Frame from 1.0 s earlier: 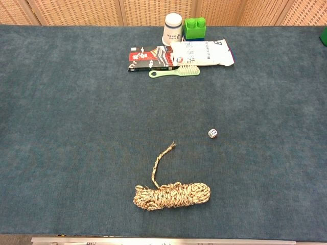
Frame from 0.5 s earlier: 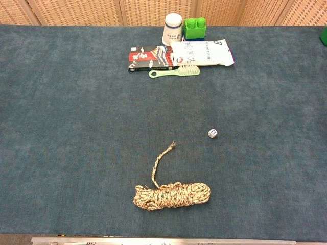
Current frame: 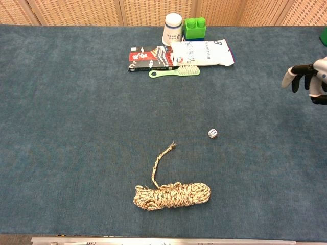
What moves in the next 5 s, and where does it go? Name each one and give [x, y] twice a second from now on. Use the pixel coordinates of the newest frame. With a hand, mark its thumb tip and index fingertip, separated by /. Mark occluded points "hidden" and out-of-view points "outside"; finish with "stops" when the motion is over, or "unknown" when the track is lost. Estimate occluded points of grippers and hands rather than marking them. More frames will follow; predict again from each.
small white die: [213, 133] [213, 133] [213, 133] [213, 133] [213, 133] [213, 133] [213, 133] [215, 135] [220, 139] stops
silver five-fingered robot hand: [313, 100]/[284, 86] [269, 111]/[244, 105] [244, 123]/[223, 120] [236, 128]/[217, 126] [230, 126]/[211, 124] [225, 126]/[207, 125] [224, 129]/[207, 128] [228, 132]/[212, 132] [238, 138]/[219, 137] [244, 137]/[225, 134] [256, 126]/[232, 120]

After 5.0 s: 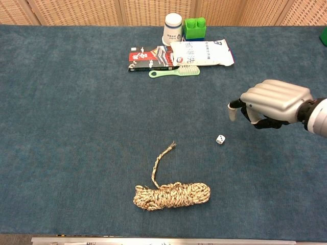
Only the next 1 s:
silver five-fingered robot hand: [256, 126]/[232, 120] [326, 82]/[312, 68] outside

